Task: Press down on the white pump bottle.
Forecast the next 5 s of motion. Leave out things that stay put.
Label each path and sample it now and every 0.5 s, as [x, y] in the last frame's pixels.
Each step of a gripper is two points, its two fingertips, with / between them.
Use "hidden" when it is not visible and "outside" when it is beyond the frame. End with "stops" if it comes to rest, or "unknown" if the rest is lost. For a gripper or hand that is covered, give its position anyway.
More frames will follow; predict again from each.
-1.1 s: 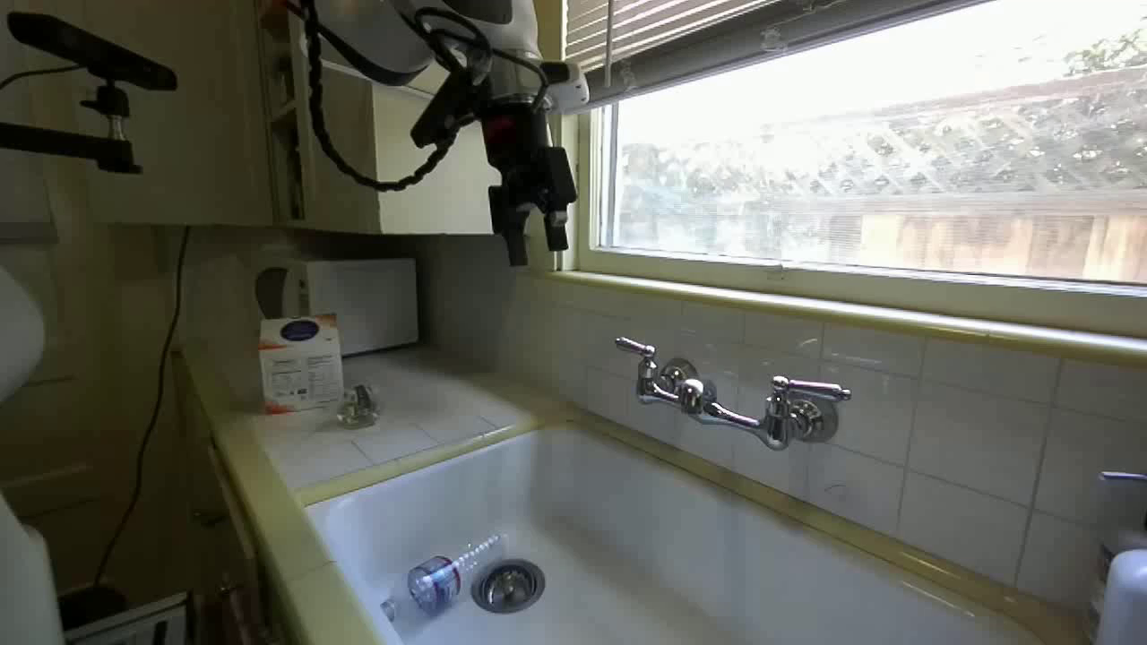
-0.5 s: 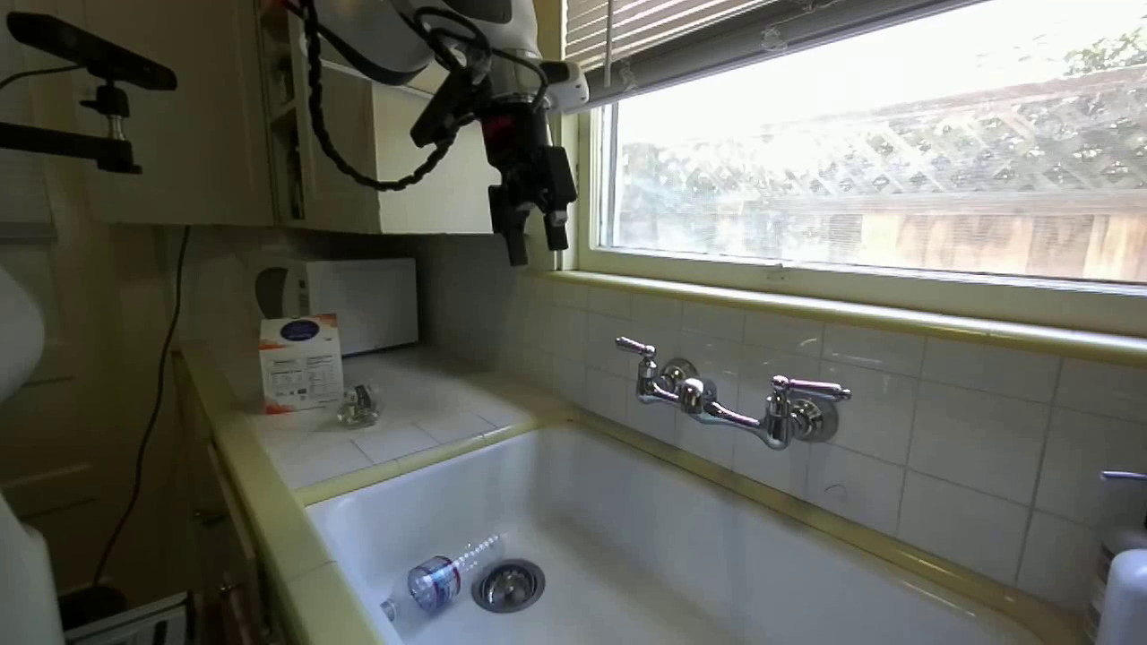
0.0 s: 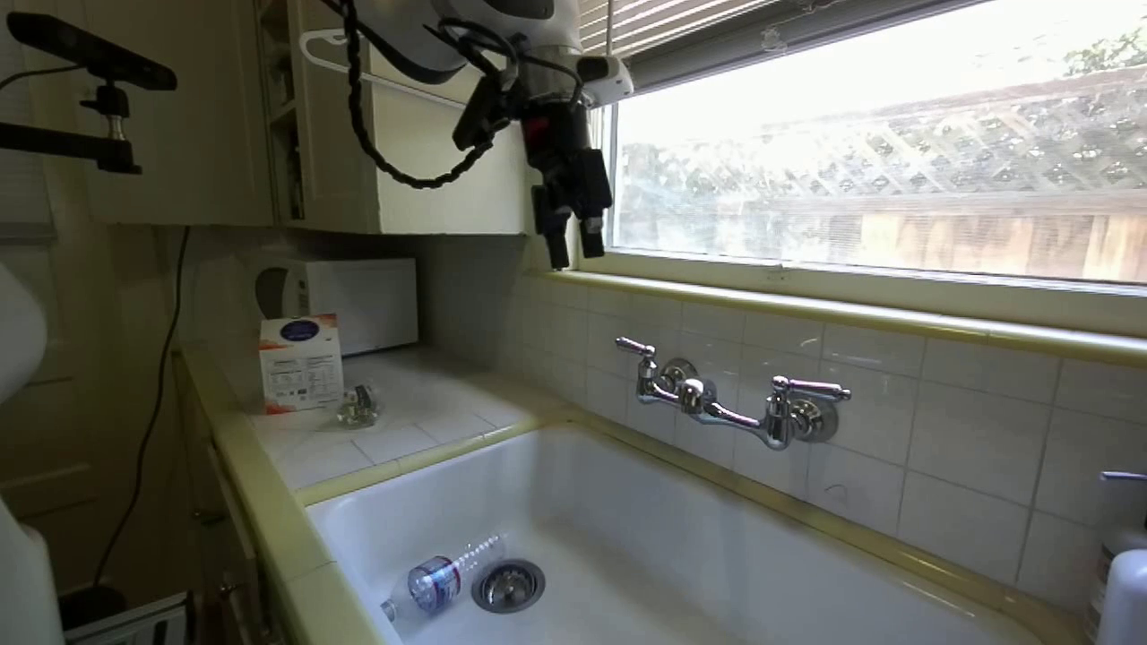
gripper: [596, 257]/[564, 268] [716, 263]/[689, 266] [840, 273]/[806, 268] [941, 295]/[887, 288] [940, 286]/[885, 279] [1124, 296]/[1044, 284] outside outside outside outside outside

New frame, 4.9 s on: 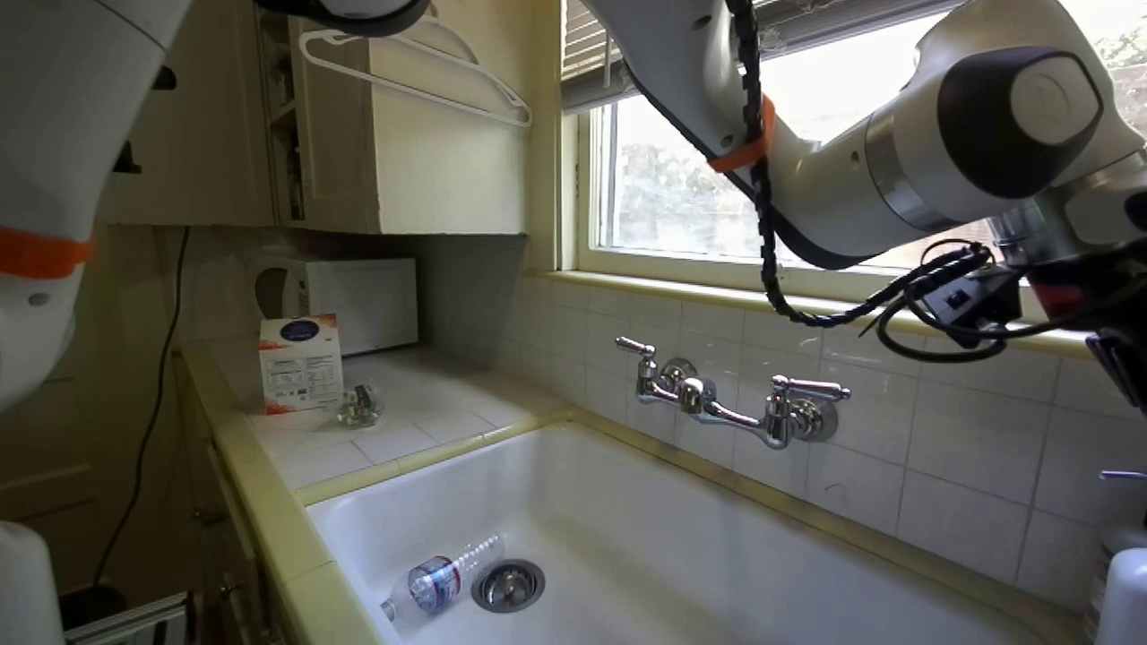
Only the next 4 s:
gripper: outside outside outside outside outside outside outside [1119, 357]/[1102, 351] [976, 238]/[914, 241]

